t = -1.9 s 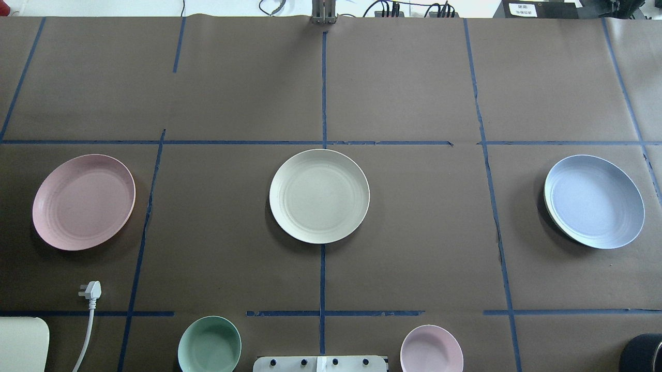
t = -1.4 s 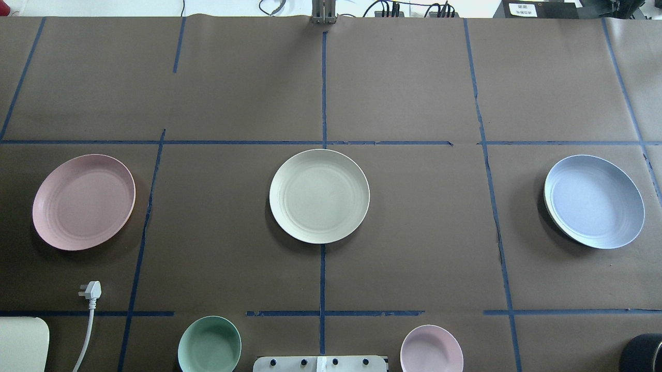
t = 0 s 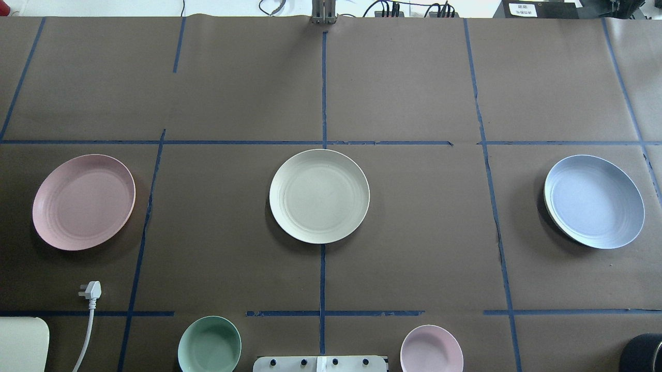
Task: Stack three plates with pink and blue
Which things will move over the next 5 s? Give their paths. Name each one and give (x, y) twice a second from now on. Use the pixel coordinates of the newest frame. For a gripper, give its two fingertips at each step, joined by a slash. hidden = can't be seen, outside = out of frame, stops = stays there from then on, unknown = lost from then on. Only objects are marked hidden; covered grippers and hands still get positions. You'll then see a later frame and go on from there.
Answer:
pink plate: (84, 202) (84, 202) (84, 202) (84, 202) (86, 201) (123, 178) (167, 151) (223, 141) (293, 166) (318, 183) (319, 194)
robot's left gripper: outside outside outside/(30, 193) (18, 203)/(54, 198) (35, 203)/(44, 202) (29, 201)/(31, 200) (60, 157)/(63, 156) (176, 156)/(178, 155) (244, 185)/(246, 184) (267, 200)/(269, 199) (260, 206)/(278, 197)

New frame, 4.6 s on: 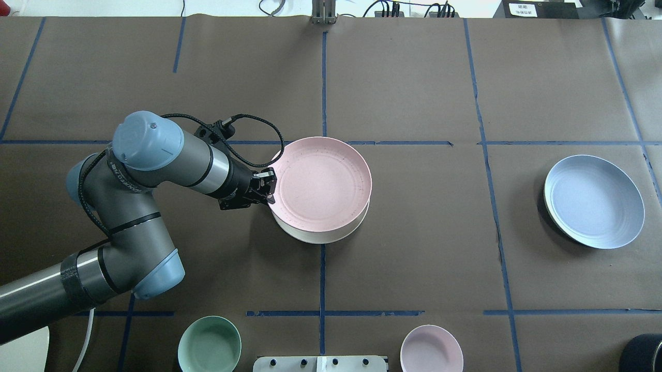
light blue plate: (594, 202) (594, 202) (594, 202) (594, 202) (594, 202) (594, 202) (593, 201) (587, 197) (563, 164) (539, 131) (479, 116)
robot's left gripper: (268, 201)/(270, 200) (258, 207)/(279, 196) (239, 197)/(274, 178) (191, 180)/(233, 163) (129, 177)/(178, 164) (102, 176)/(153, 164) (55, 171)/(109, 162) outside/(43, 152) outside outside outside
robot's right gripper: outside outside outside outside (632, 185)/outside (617, 198)/(650, 203) (619, 199)/(634, 202) (622, 200)/(624, 201) (617, 186)/(618, 186) (594, 145)/(595, 145) (528, 124)/(530, 124)

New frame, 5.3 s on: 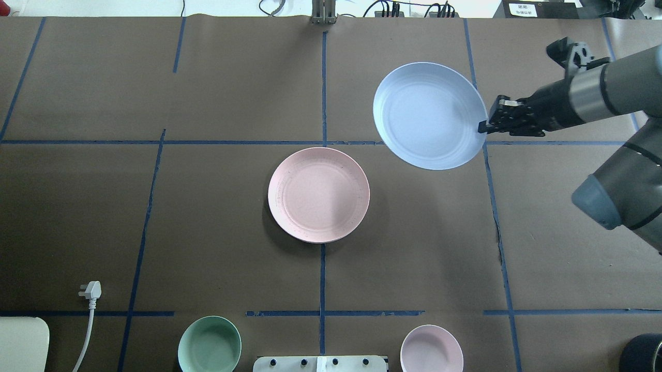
light blue plate: (430, 116) (347, 146) (316, 174) (313, 191) (318, 188) stops
robot's right gripper: (474, 130)/(476, 130) (393, 153)/(394, 153) (359, 187)/(361, 187) (361, 194)/(363, 195) (365, 192)/(367, 193) (362, 185)/(376, 188) (389, 158)/(427, 164) (463, 143)/(502, 142) (571, 140)/(608, 133) outside outside

